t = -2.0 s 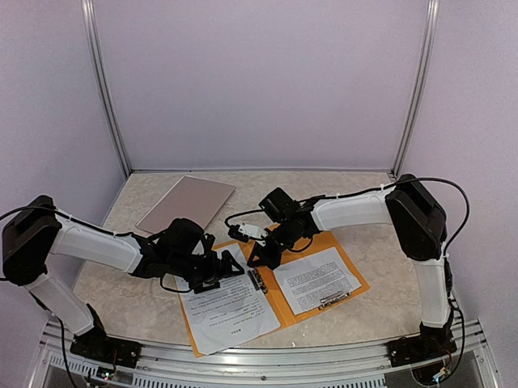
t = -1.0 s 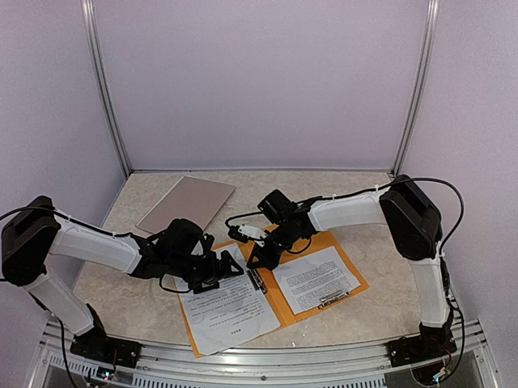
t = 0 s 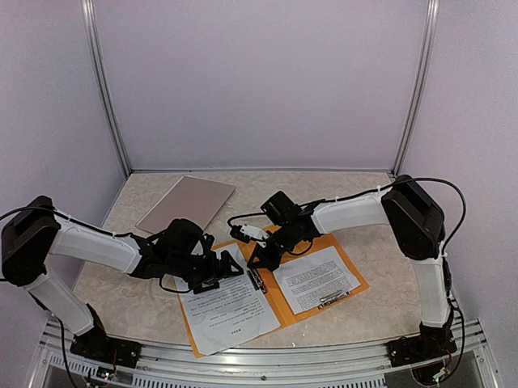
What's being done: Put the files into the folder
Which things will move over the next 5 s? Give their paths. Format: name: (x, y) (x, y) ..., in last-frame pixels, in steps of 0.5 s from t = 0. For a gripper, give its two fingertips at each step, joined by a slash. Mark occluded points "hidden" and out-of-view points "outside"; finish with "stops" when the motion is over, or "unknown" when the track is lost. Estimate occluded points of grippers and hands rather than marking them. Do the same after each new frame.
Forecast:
robot's right gripper: (252, 267)/(252, 267) (253, 266)/(254, 266) (254, 266)/(255, 265) (255, 265)/(257, 262) (255, 265)/(256, 261) (257, 265)/(261, 255) (258, 267)/(262, 255) (261, 266)/(263, 259) (254, 262)/(256, 254) (257, 269)/(258, 262) (256, 267)/(257, 262)

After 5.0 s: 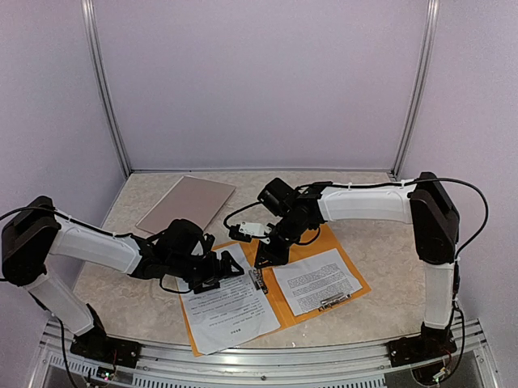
robot's right gripper: (256, 267)/(257, 262) (257, 265)/(257, 263) (256, 265)/(256, 265) (253, 266)/(253, 266) (250, 267)/(250, 267) (249, 269)/(249, 269) (250, 269)/(250, 269) (251, 268)/(251, 268) stops

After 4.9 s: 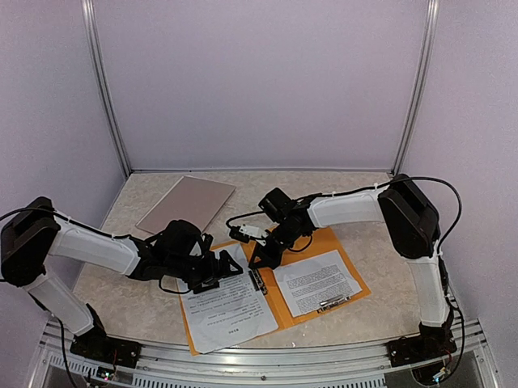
orange folder with metal clips: (266, 280) (267, 279) (267, 279) (267, 279) (267, 278) (270, 277) (274, 275) stops
white printed sheet with heading: (223, 296) (224, 295) (224, 294) (224, 294) (224, 294) (227, 293) (231, 289) stops
robot's right gripper: (253, 266)/(253, 266) (254, 266)/(255, 266) (255, 265)/(255, 265) (255, 266)/(255, 266) (255, 266)/(255, 266) (257, 265)/(257, 265) (262, 262)/(263, 260) stops

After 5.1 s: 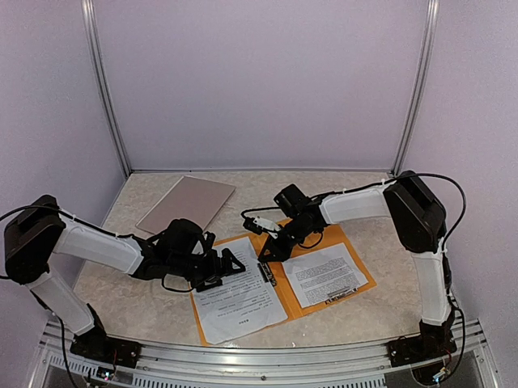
orange folder with metal clips: (275, 272) (277, 269) (278, 267) (279, 266) (281, 265) (281, 264) (281, 264) (283, 261) stops
white printed sheet with heading: (232, 288) (235, 285) (238, 283) (239, 282) (240, 282) (241, 281) (241, 280) (244, 278) (246, 275) stops
robot's right gripper: (263, 261)/(264, 259) (264, 258)/(266, 255) (268, 254)/(269, 251) (269, 252)/(271, 249) (270, 251)/(271, 249) (271, 251)/(271, 251) (270, 250)/(270, 250) (274, 248)/(274, 248) (275, 247)/(276, 246) stops

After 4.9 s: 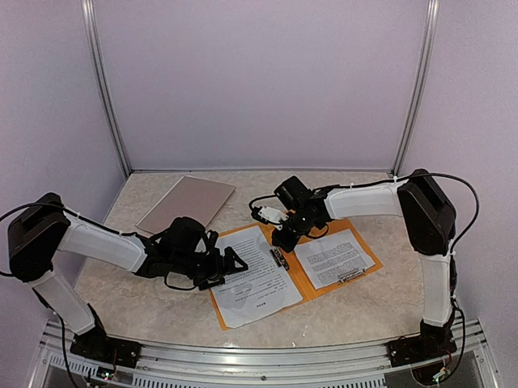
robot's left gripper: (224, 281)/(246, 268) (224, 281)/(246, 268) (224, 281)/(246, 268) (225, 281)/(247, 268) (225, 281)/(247, 268) (225, 281)/(248, 268) (225, 280)/(249, 268) (223, 280)/(248, 269) (234, 256)/(259, 244) (246, 237)/(268, 233) (273, 220)/(284, 223)
robot's right gripper: (276, 243)/(276, 243) (275, 245)/(275, 245) (276, 245)/(276, 245) (282, 242)/(282, 242) (282, 242)/(282, 242) (280, 243)/(282, 241) (280, 246)/(284, 242) (277, 243)/(287, 232) (275, 227)/(286, 215) (295, 226)/(309, 219) (310, 230)/(321, 226)

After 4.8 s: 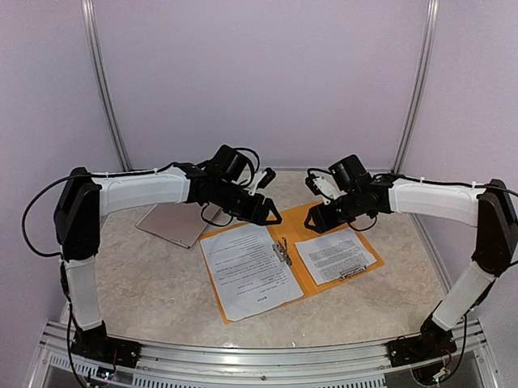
white printed sheet with heading: (248, 269) (248, 269) (248, 269) (248, 269) (249, 269) (249, 271) (250, 272) (251, 274) (252, 277) stops
robot's left gripper: (266, 218)/(280, 221) (275, 232)/(283, 236) (280, 236)/(285, 239) (283, 236)/(286, 240) (283, 239)/(285, 242) (285, 236)/(287, 239) (285, 237)/(286, 238) (286, 239)/(286, 239) (285, 241)/(285, 241) stops
robot's right gripper: (306, 224)/(319, 219) (312, 232)/(321, 229) (311, 234)/(319, 231) (309, 233)/(316, 231) (309, 233)/(316, 230) (308, 233)/(315, 231) (308, 234)/(315, 232) (308, 235)/(314, 233) (311, 248)/(318, 246) (289, 262)/(303, 255) (281, 263)/(294, 256)

